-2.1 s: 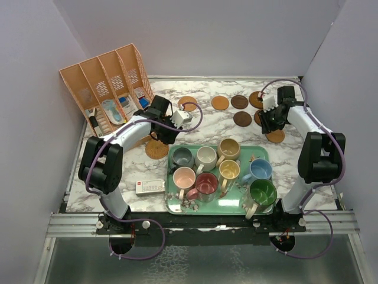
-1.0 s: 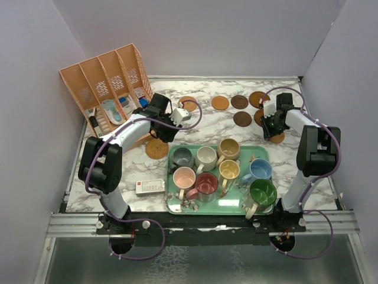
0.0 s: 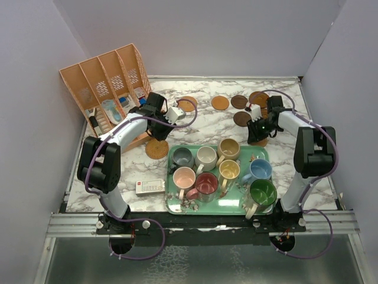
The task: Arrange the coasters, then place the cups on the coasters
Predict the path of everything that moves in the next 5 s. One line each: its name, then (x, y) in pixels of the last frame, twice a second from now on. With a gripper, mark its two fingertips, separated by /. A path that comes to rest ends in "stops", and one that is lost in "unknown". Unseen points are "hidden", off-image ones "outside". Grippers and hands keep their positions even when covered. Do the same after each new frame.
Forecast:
light wooden coaster: (259, 140) (242, 140) (229, 135) (221, 129) (219, 124) (220, 122) stops
robot's left gripper: (163, 135)/(165, 139) (155, 129)/(158, 132) (154, 128)/(157, 132) (150, 127)/(154, 130) (150, 127)/(154, 130) (150, 126)/(154, 130) (150, 126)/(154, 130) (150, 126)/(154, 130) (150, 126)/(154, 130) (150, 126)/(154, 130) (150, 128)/(155, 134)
robot's right gripper: (248, 143)/(250, 141) (231, 143)/(233, 141) (216, 137)/(218, 136) (212, 127)/(214, 125) (215, 120)/(216, 118) (218, 116)/(220, 114) (219, 115)/(221, 113) (220, 114)/(222, 112) (220, 113)/(223, 111) (220, 113)/(223, 110) (218, 115)/(222, 111)

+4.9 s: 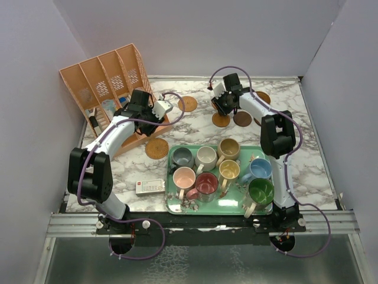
large woven coaster: (157, 149) (157, 149) (160, 146) (168, 141) (182, 132) (193, 122) (197, 121) stops
robot's left gripper: (150, 127)/(154, 132) (152, 138)/(158, 146) (157, 143)/(162, 149) (166, 137)/(169, 141) (179, 128)/(182, 131) (191, 118)/(194, 121) (195, 118)/(199, 121) stops
robot's right gripper: (219, 115)/(223, 111) (221, 117)/(227, 111) (234, 130)/(241, 123) (235, 130)/(242, 123) (239, 127)/(246, 120) (242, 127)/(249, 121) stops

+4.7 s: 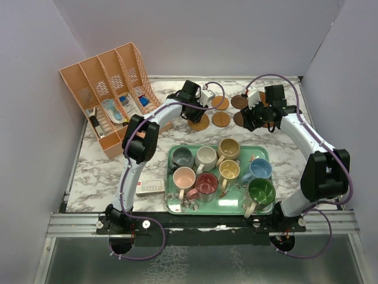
small woven coaster: hidden hidden hidden (188, 104) (188, 104) (188, 104) (188, 104) (191, 103) (194, 103) (196, 103) (197, 104)
robot's left gripper: (194, 117)/(198, 121) (192, 116)/(196, 120) (193, 116)/(199, 121) (192, 107)/(200, 114) (183, 93)/(193, 100) (182, 100)/(192, 106) (184, 99)/(194, 105) (194, 101)/(204, 107) stops

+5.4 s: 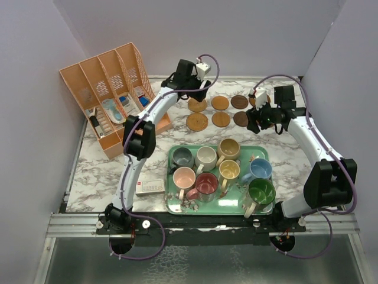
white mug: (206, 159) (206, 159) (206, 159) (206, 159) (206, 159) (206, 159) (206, 159) (206, 159) (205, 151) (216, 130) (231, 108)
robot's left gripper: (192, 88)/(204, 96) (178, 83)/(194, 97) (164, 113)/(177, 130) (168, 121)/(179, 137) (170, 122)/(181, 139) (162, 118)/(175, 133) (141, 110)/(158, 122) stops
robot's right gripper: (248, 127)/(257, 120) (254, 139)/(263, 128) (256, 157)/(265, 146) (255, 159)/(262, 148) (247, 147)/(253, 137) (230, 135)/(234, 125) (206, 148)/(209, 137) (204, 150)/(206, 144) (206, 142)/(206, 141) (210, 125)/(211, 123) (242, 91)/(243, 89)

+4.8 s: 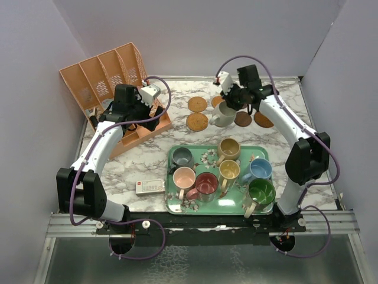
white mug: (224, 115) (243, 98) (258, 84) (260, 86) (261, 88) (262, 90) (262, 91) (262, 92) stops
robot's right gripper: (227, 105)/(229, 104) (256, 80)/(258, 79) (266, 79)/(267, 78) (269, 81)/(270, 80) (266, 78)/(267, 77) (265, 81)/(266, 80) (265, 83)/(266, 82) (266, 83)/(267, 82) (266, 85)/(266, 84) stops

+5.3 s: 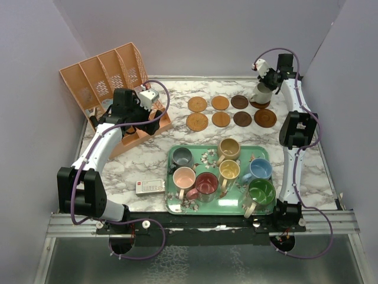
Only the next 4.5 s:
robot's right gripper: (265, 86)/(267, 84) (264, 85)/(267, 82) (259, 83)/(269, 74) (247, 90)/(260, 82) (251, 89)/(264, 81) (251, 91)/(264, 83) (251, 94)/(264, 85) (251, 98)/(263, 90) (251, 100)/(263, 92) (252, 95)/(264, 87)

